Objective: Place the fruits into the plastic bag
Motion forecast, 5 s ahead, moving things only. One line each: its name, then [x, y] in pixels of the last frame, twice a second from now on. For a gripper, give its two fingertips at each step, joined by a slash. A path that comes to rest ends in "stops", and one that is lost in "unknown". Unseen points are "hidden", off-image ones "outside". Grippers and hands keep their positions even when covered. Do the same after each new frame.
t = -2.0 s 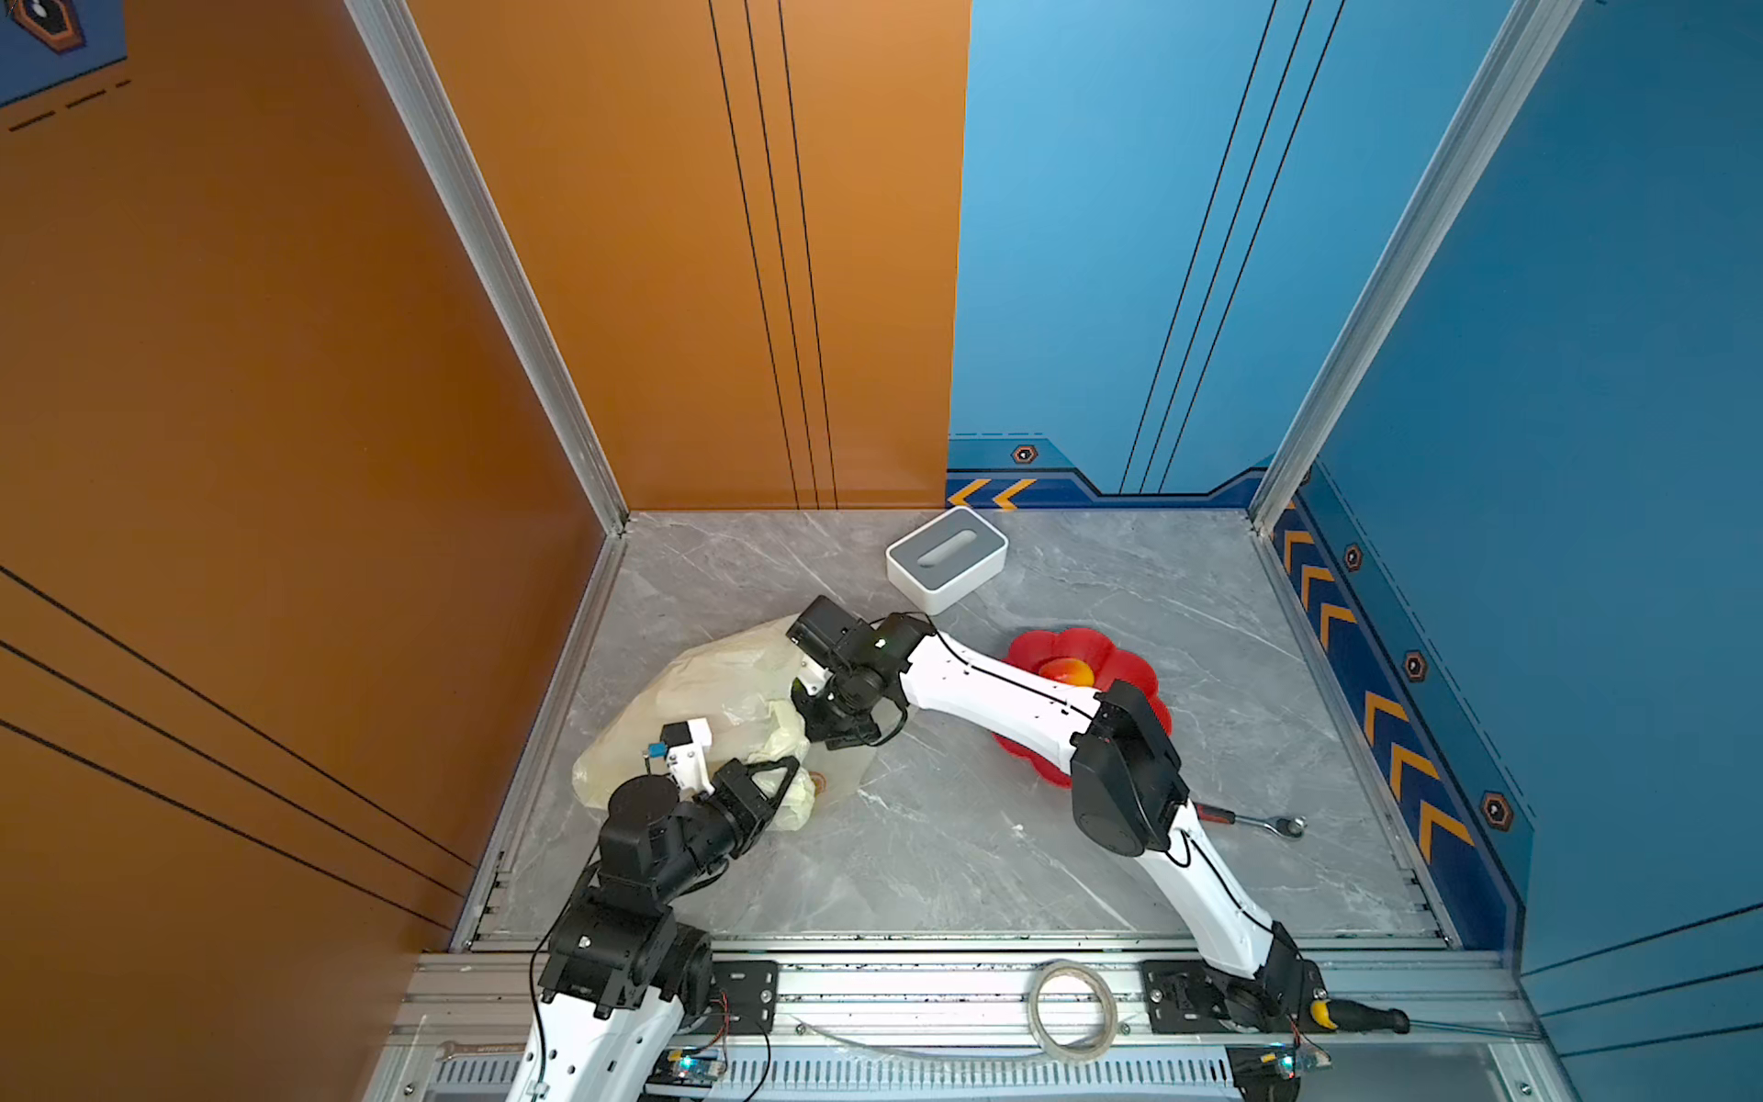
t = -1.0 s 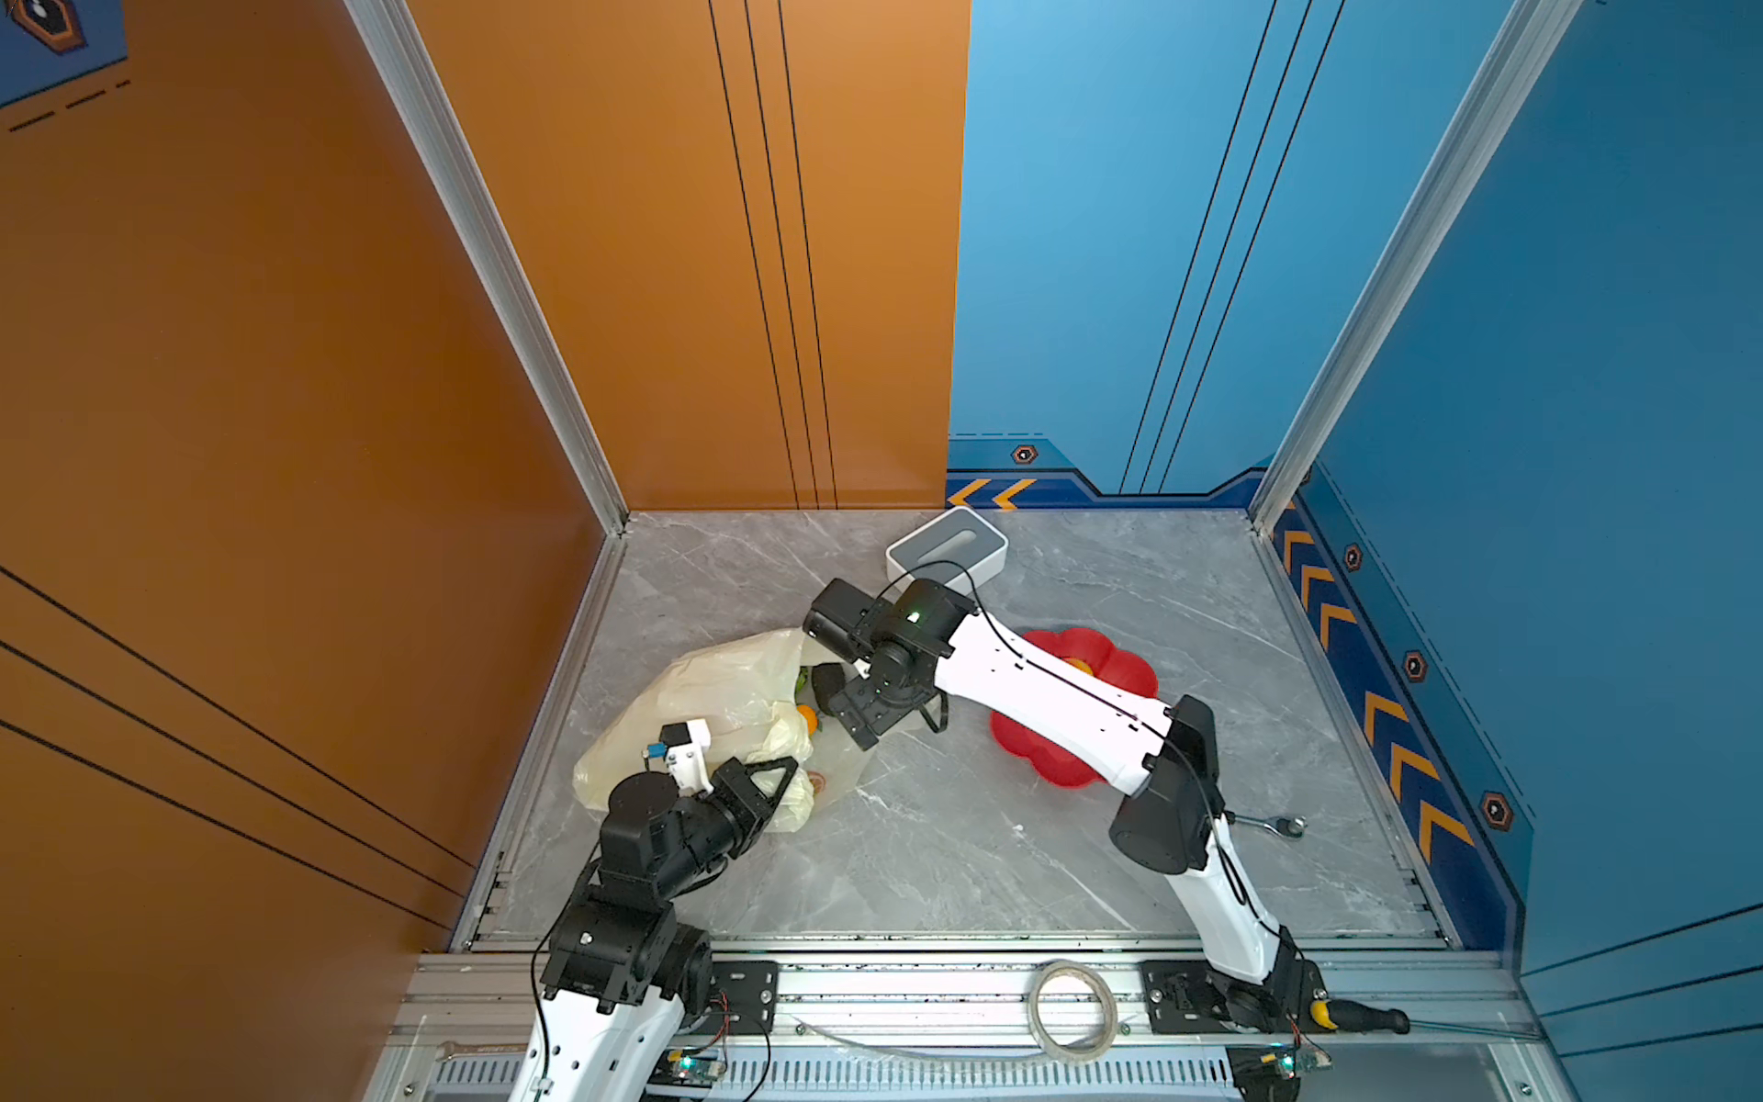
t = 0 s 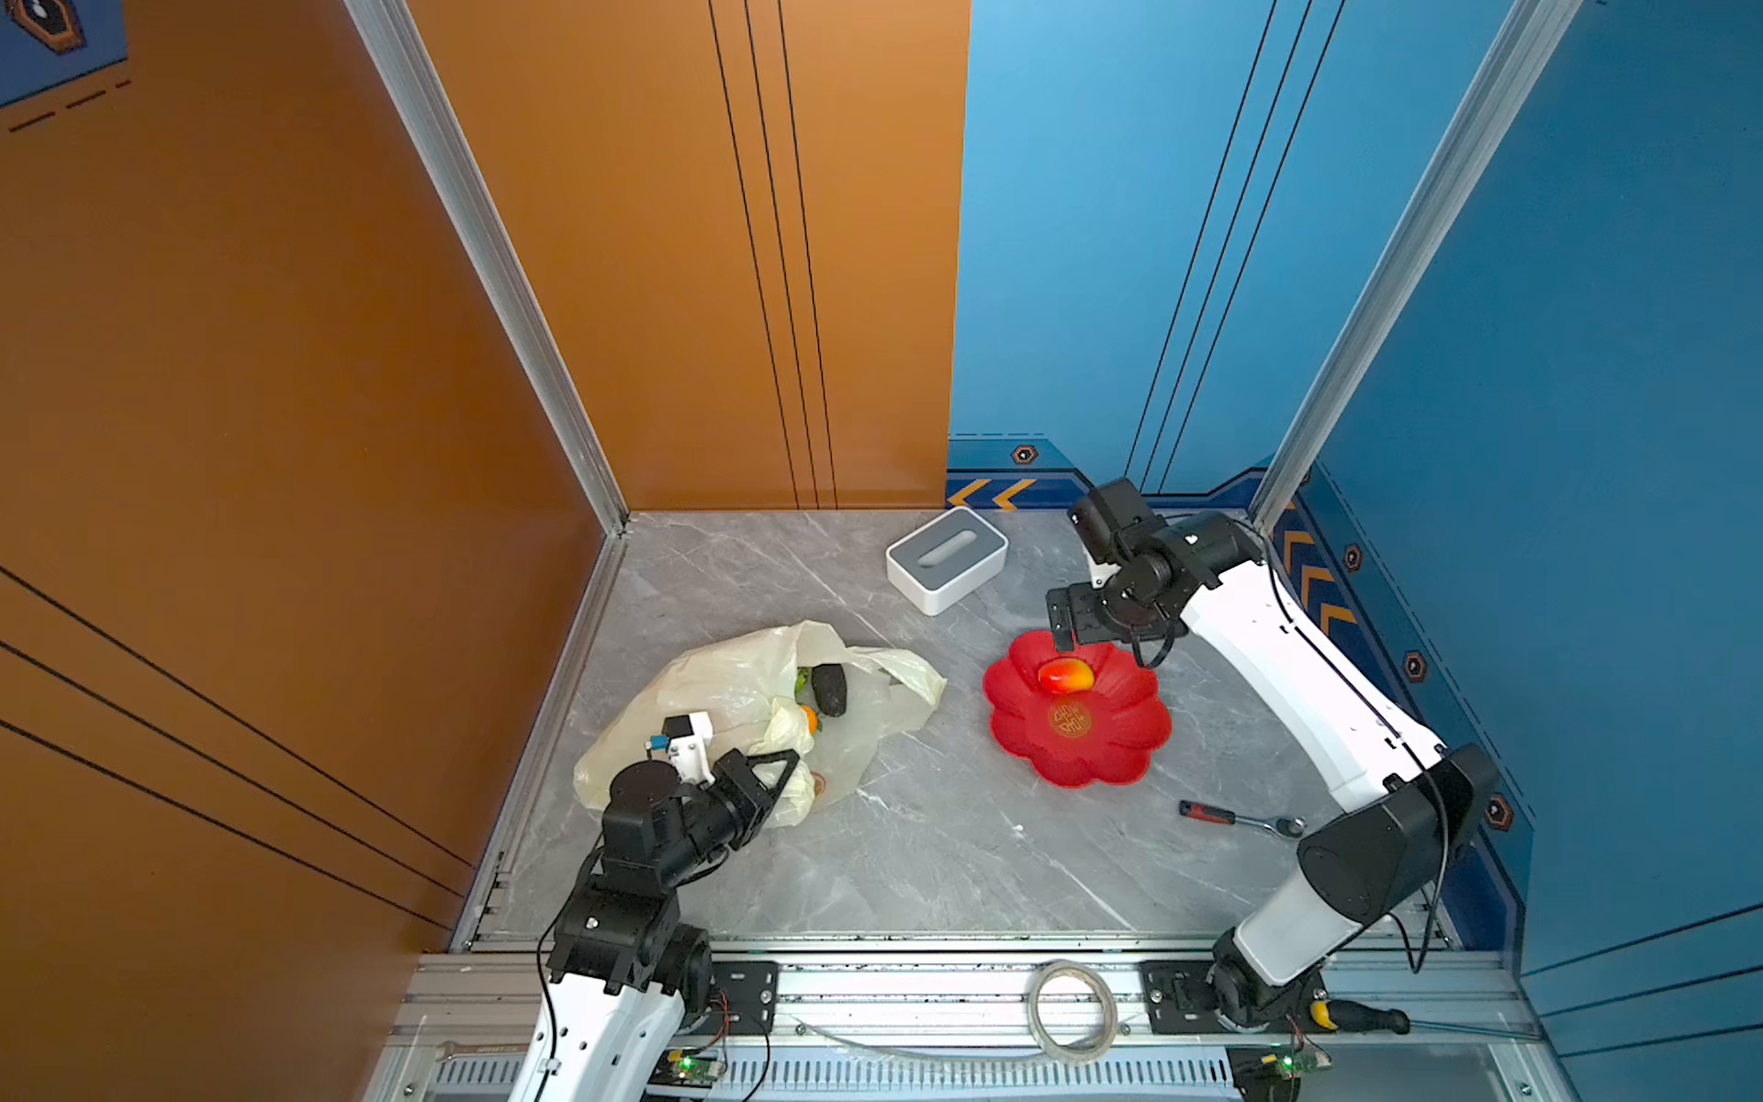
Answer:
red-orange mango: [1066, 675] [1066, 675] [1066, 675] [1066, 675] [1066, 675] [1066, 675] [1066, 675] [1066, 676] [1070, 664] [1081, 630] [1062, 584]
robot's right gripper: [1060, 633]/[1137, 624] [1063, 658]/[1135, 662] [1049, 667]/[1117, 674] [1040, 676]/[1105, 682] [1036, 678]/[1100, 684] [1035, 668]/[1097, 673] [1036, 673]/[1093, 677] [1039, 674]/[1089, 678] [1043, 672]/[1092, 676] [1058, 625]/[1109, 633] [1045, 565]/[1090, 583]

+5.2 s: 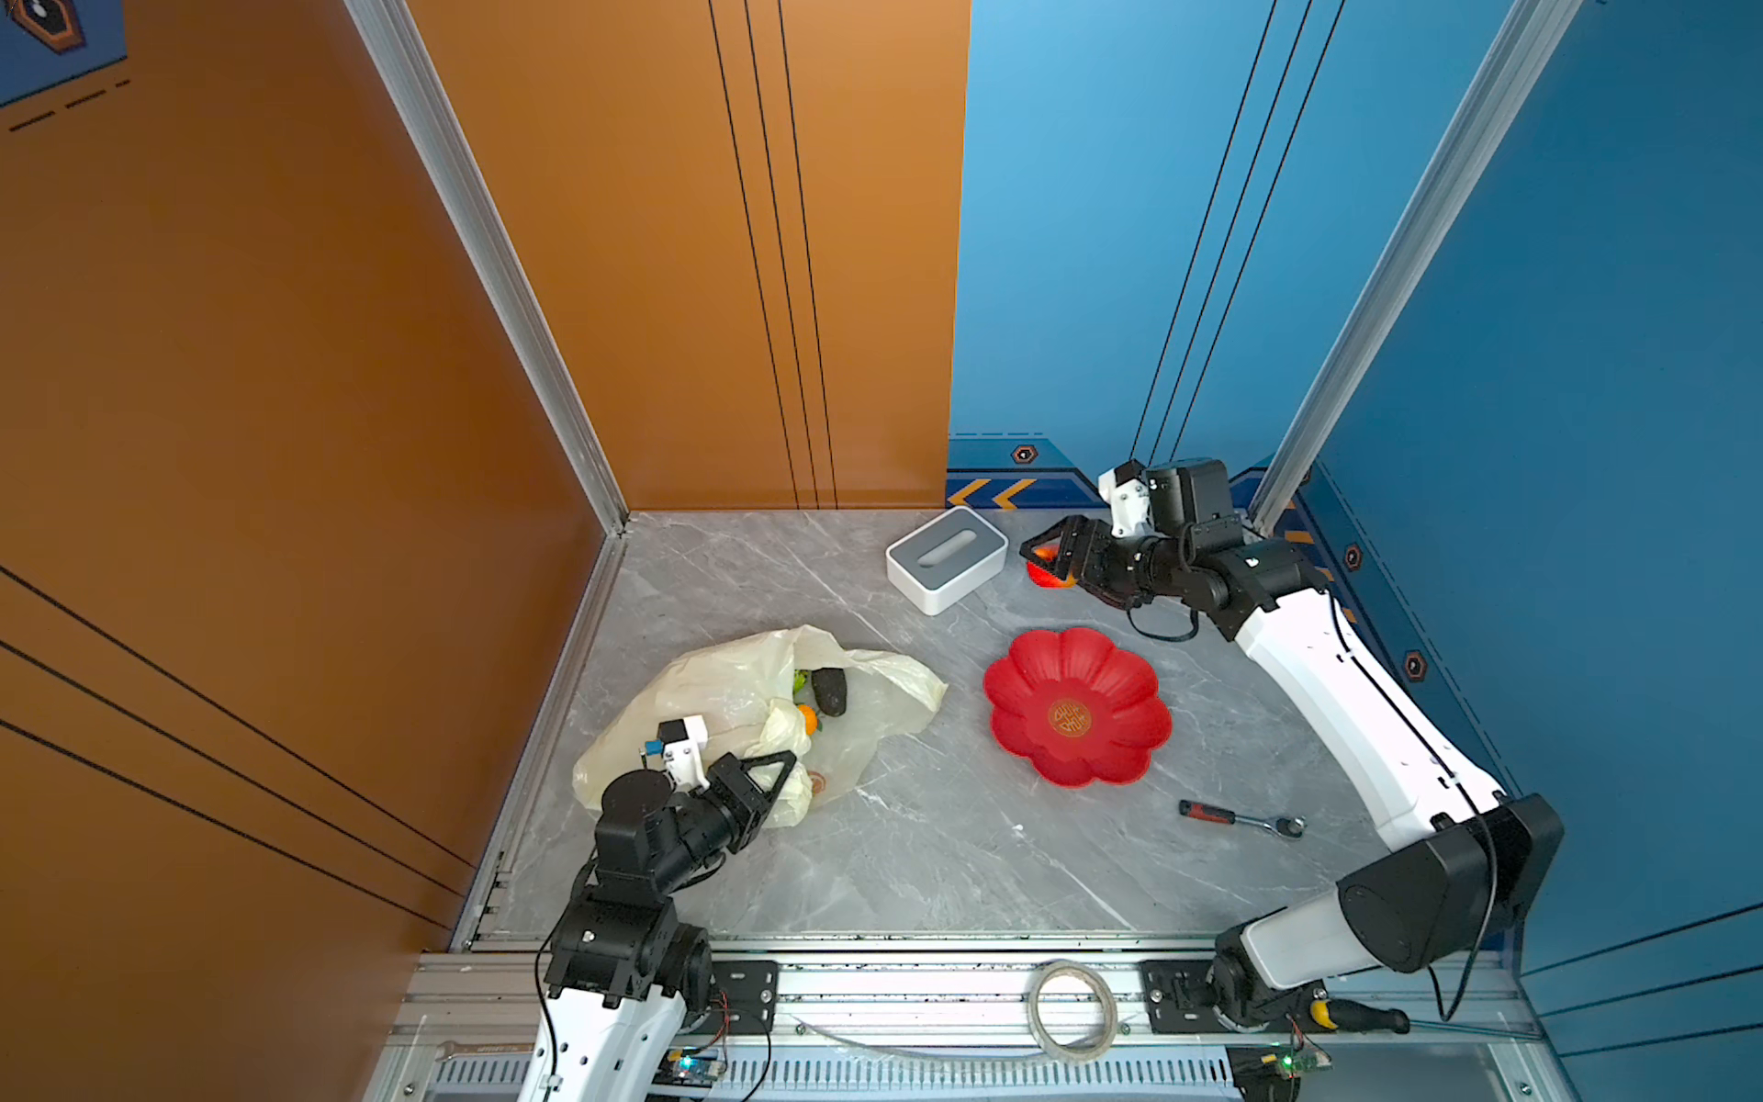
red-orange mango: [1052, 565] [968, 592] [884, 620] [861, 658] [838, 696] [825, 727] hidden hidden hidden hidden hidden
robot's right gripper: [1028, 551]/[1068, 573] [940, 558]/[970, 581] [859, 610]/[892, 628] [816, 663]/[852, 679] [810, 693]/[847, 708] [799, 720]/[837, 734] [795, 764]/[839, 757] [832, 778]/[877, 759] [771, 789]/[812, 763] [728, 799]/[766, 777] [693, 753]/[727, 764]

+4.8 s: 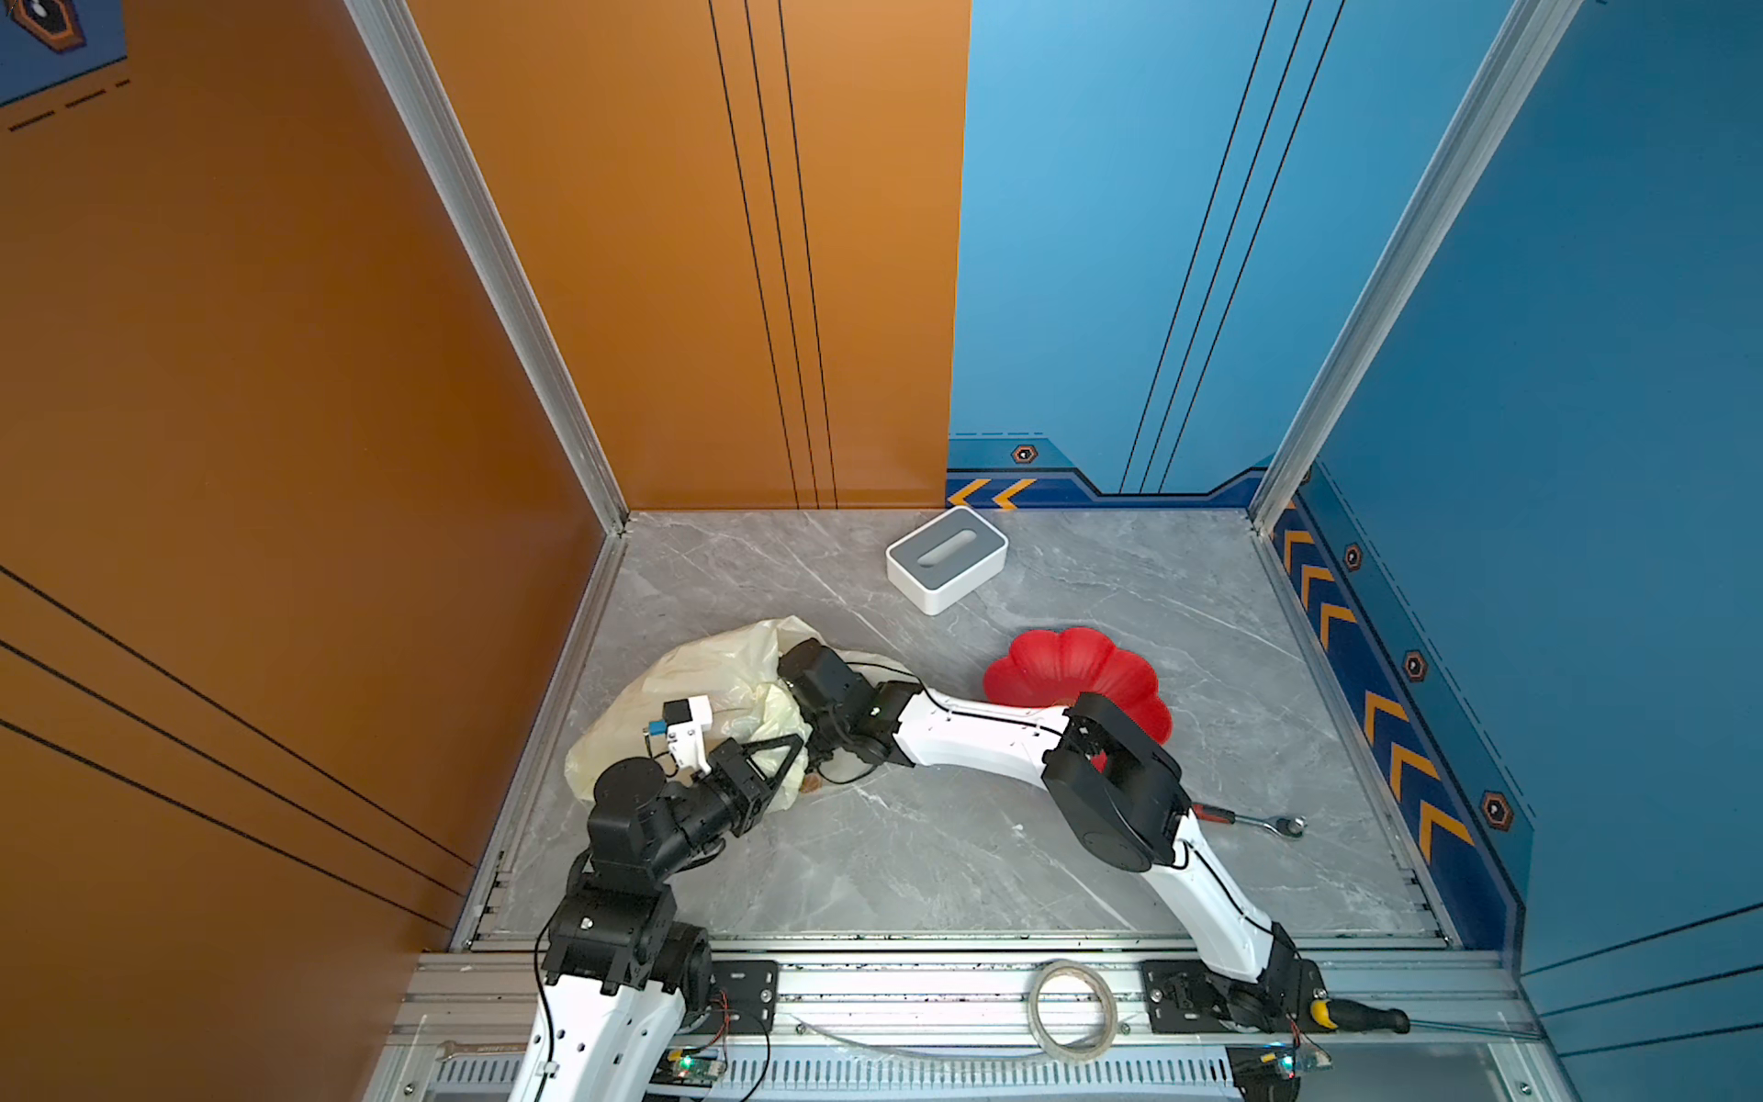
pale yellow plastic bag: [736, 714] [736, 716] [736, 718] [737, 719] [741, 719] [760, 724] [777, 729] [791, 735] [798, 729] stops
robot's right gripper: [708, 772]/[745, 769] [678, 738]/[706, 763] [676, 737]/[706, 767] [670, 738]/[708, 771] [666, 736]/[712, 772] [684, 749]/[735, 781] [708, 754]/[762, 782] [751, 768]/[814, 780] [747, 727]/[802, 736] [783, 703]/[844, 702] [858, 724]/[924, 702]

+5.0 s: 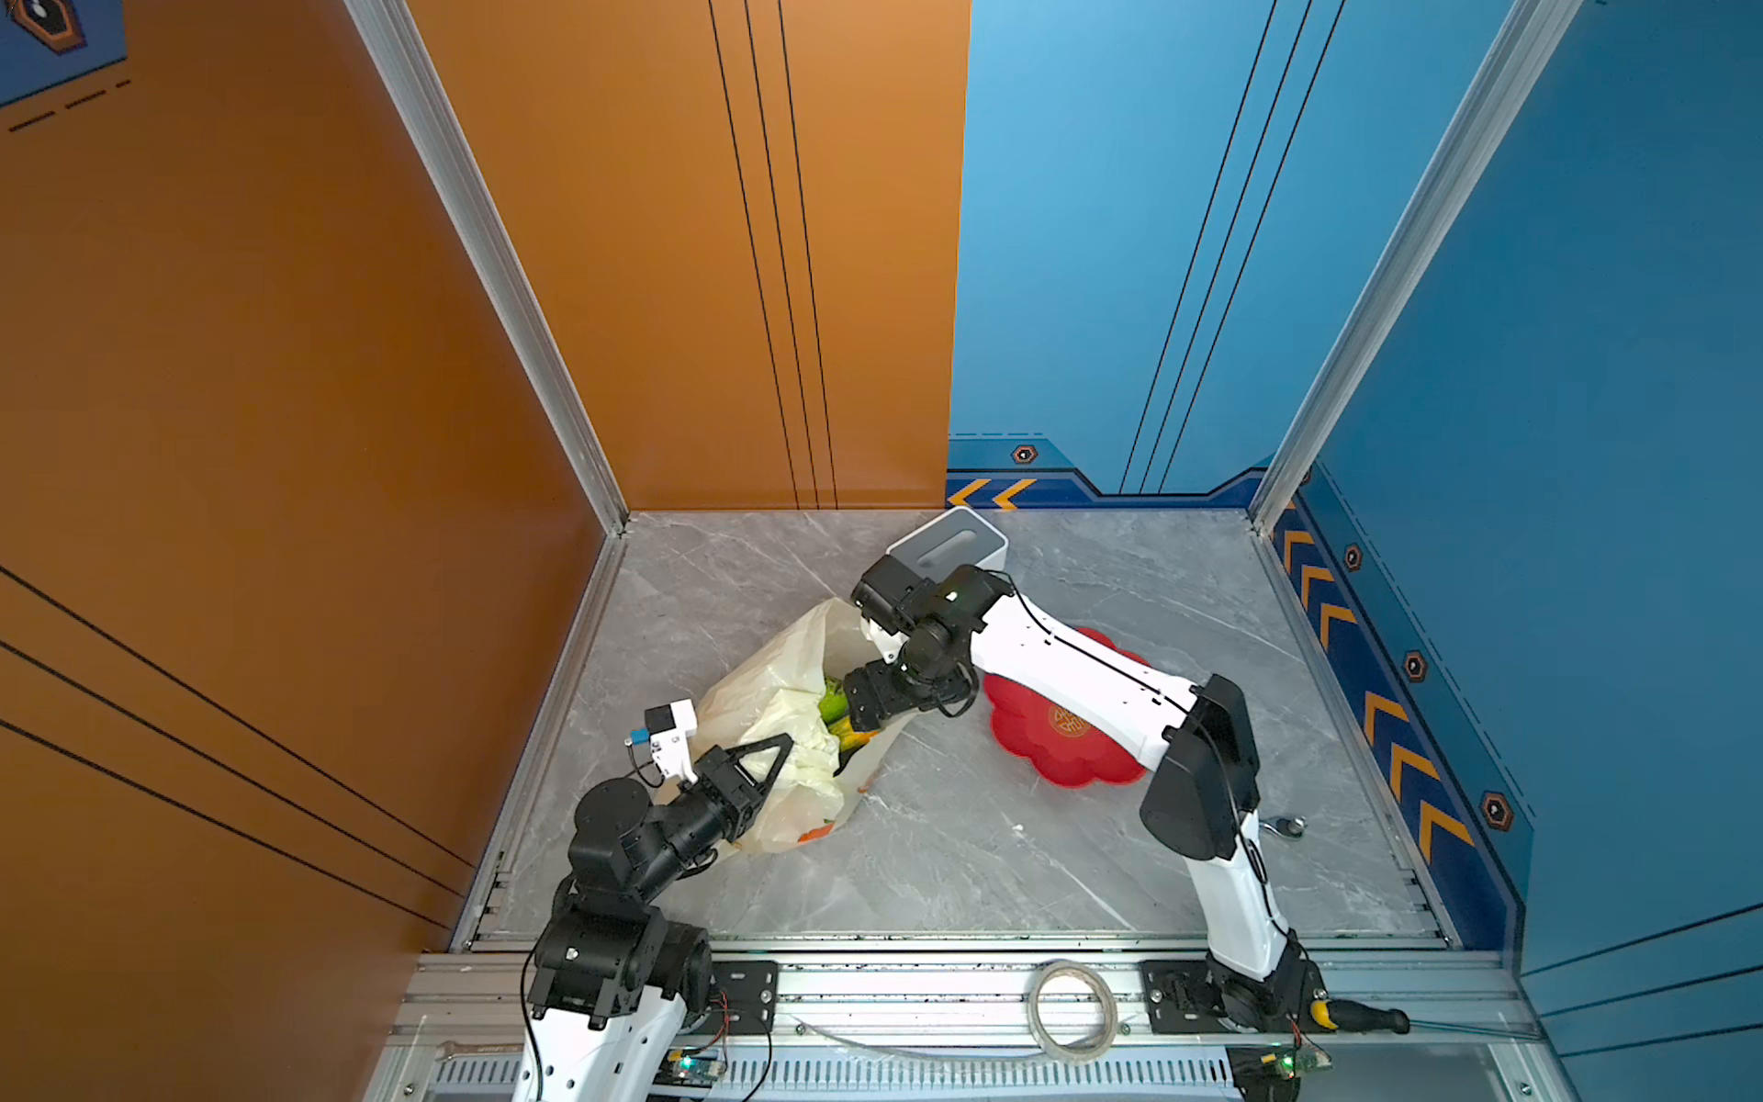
pale yellow plastic bag: [802, 725] [802, 725] [802, 725] [802, 725] [802, 726] [803, 721] [805, 706] [811, 689] [830, 665] [850, 662] [872, 673]
robot's left gripper: [790, 740]/[790, 739] [789, 740]/[789, 739] [789, 740]/[789, 740] [789, 741]/[789, 741] [788, 743]/[789, 742] [788, 743]/[789, 743] [753, 719]/[754, 719] [675, 679]/[676, 678] [725, 626]/[726, 626] [775, 608]/[776, 608] [831, 598]/[832, 597]
robot's right gripper: [858, 724]/[924, 702] [920, 698]/[982, 646] [923, 658]/[972, 618] [921, 657]/[958, 633] [933, 659]/[952, 647] [942, 647]/[943, 647] [942, 595]/[943, 594] [950, 535]/[952, 534] [933, 515]/[934, 515] [892, 553]/[894, 552] [907, 558]/[909, 557]

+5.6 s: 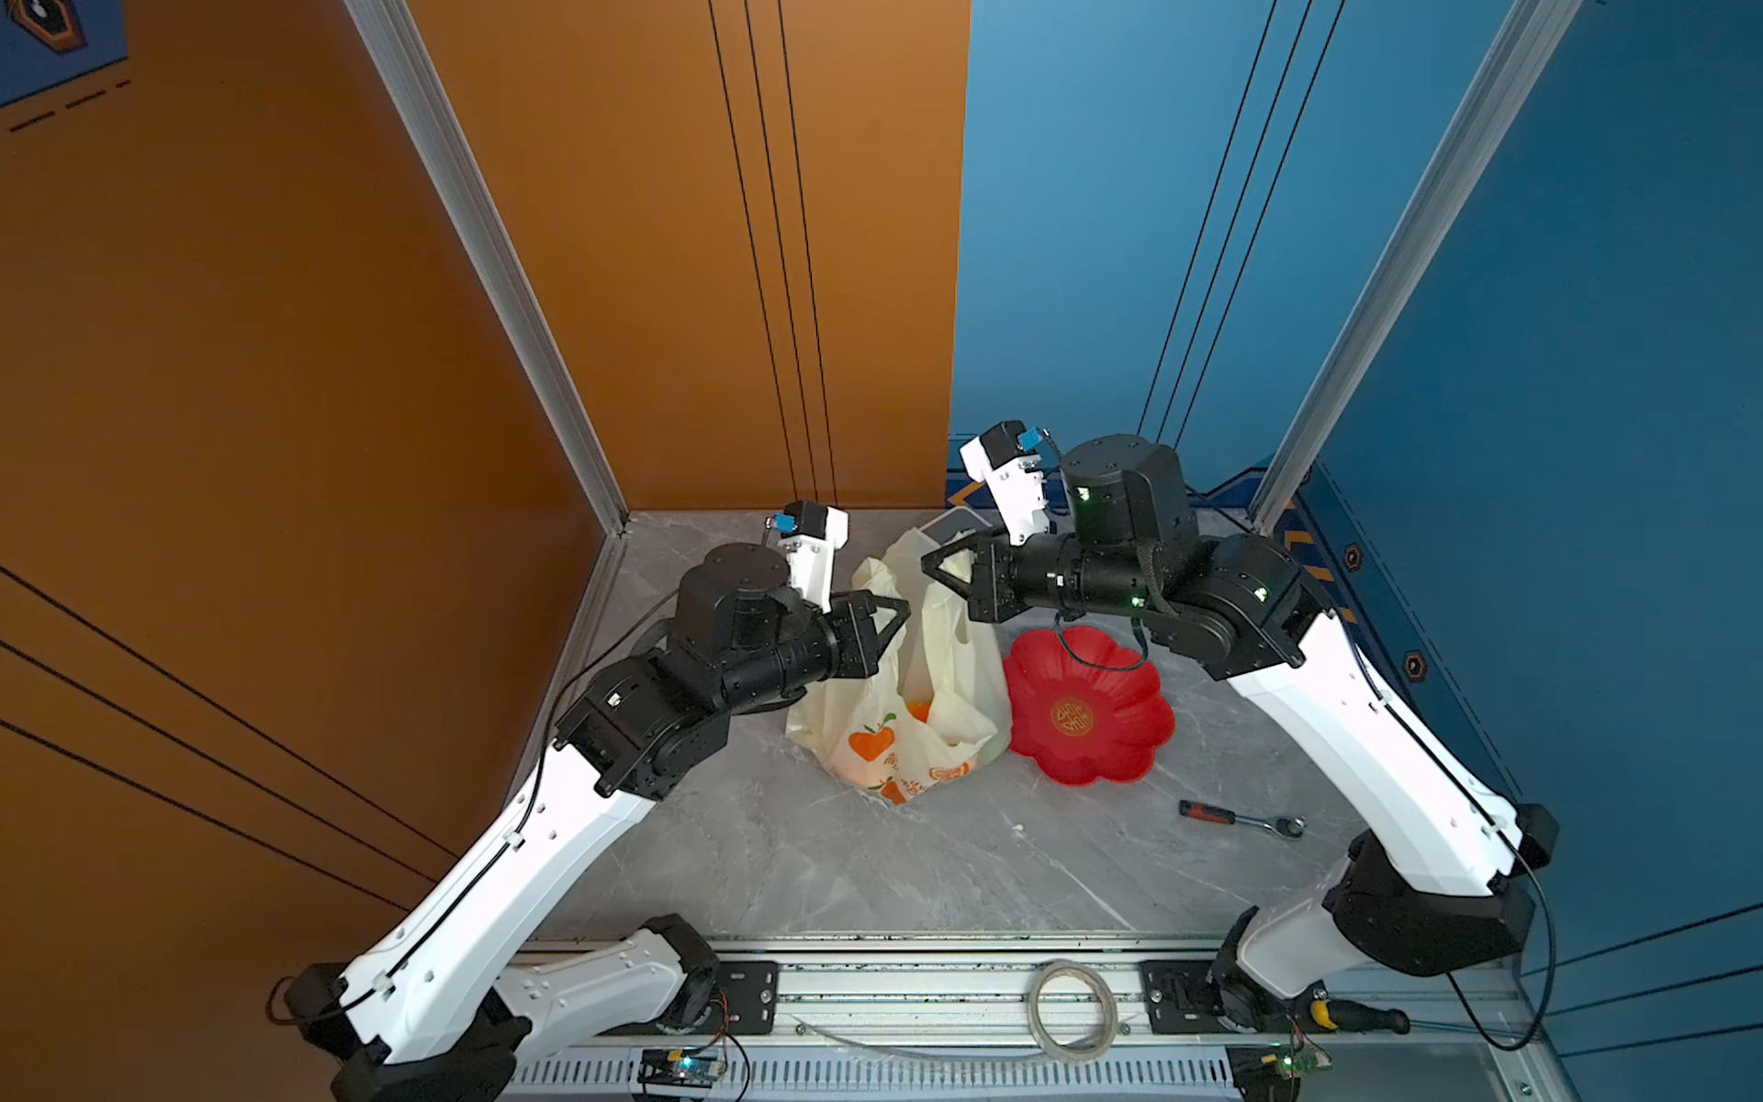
pale yellow plastic bag: [898, 686] [901, 694] [907, 709] [911, 716] [925, 731] [920, 727] stops
robot's left gripper: [907, 608]/[908, 608] [942, 616]/[944, 616] [985, 640]/[987, 641] [979, 636]/[981, 636] [976, 626]/[978, 626] [958, 655]/[984, 658] [928, 649]/[994, 660] [879, 663]/[949, 676] [792, 682]/[864, 688] [666, 657]/[752, 646] [623, 703]/[693, 677]
robot's right gripper: [927, 563]/[928, 562] [934, 542]/[936, 542] [905, 540]/[906, 540] [876, 543]/[877, 544] [836, 572]/[838, 572] [884, 567]/[902, 575] [898, 533]/[940, 555] [936, 512]/[979, 533] [968, 506]/[1011, 527] [1057, 517]/[1115, 530] [1140, 653]/[1206, 662]

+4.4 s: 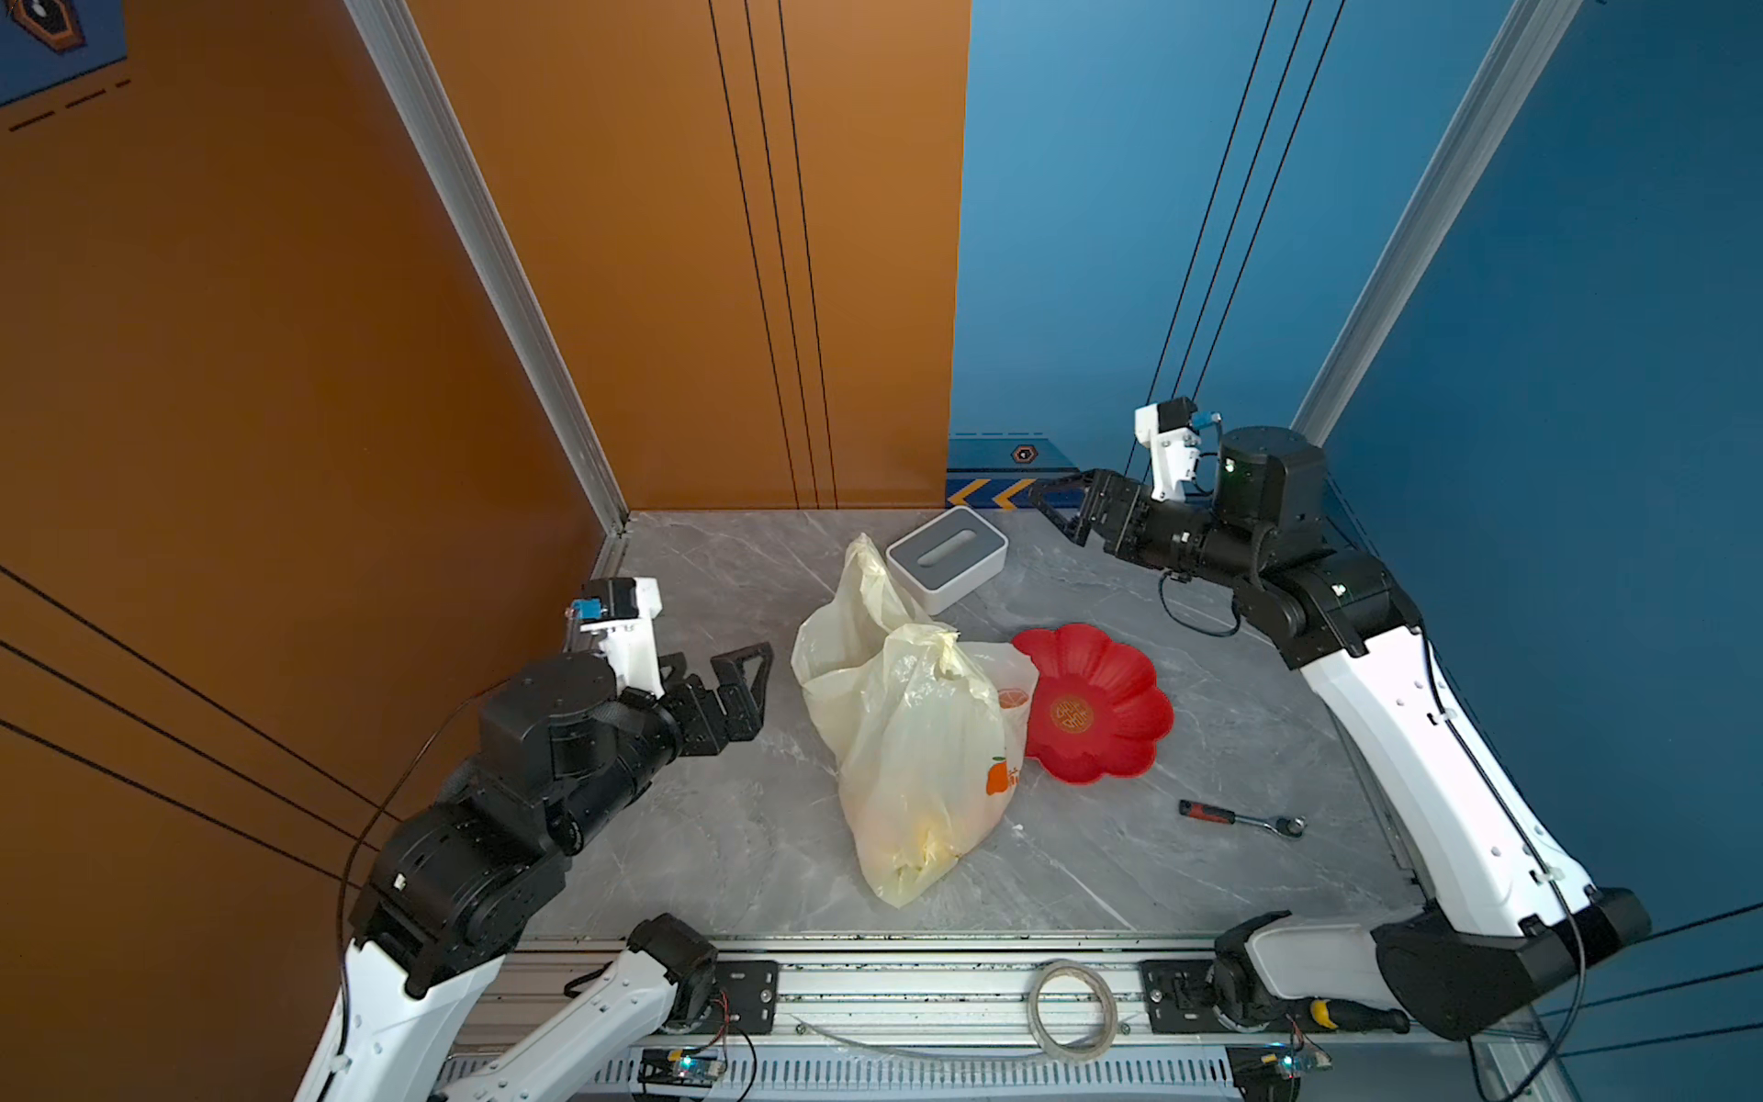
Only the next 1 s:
robot's left gripper: [691, 658]/[773, 651] [618, 689]/[692, 661] [680, 685]/[746, 676]
robot's right gripper: [1034, 494]/[1082, 514] [1134, 641]/[1201, 650] [1138, 683]/[1203, 688]

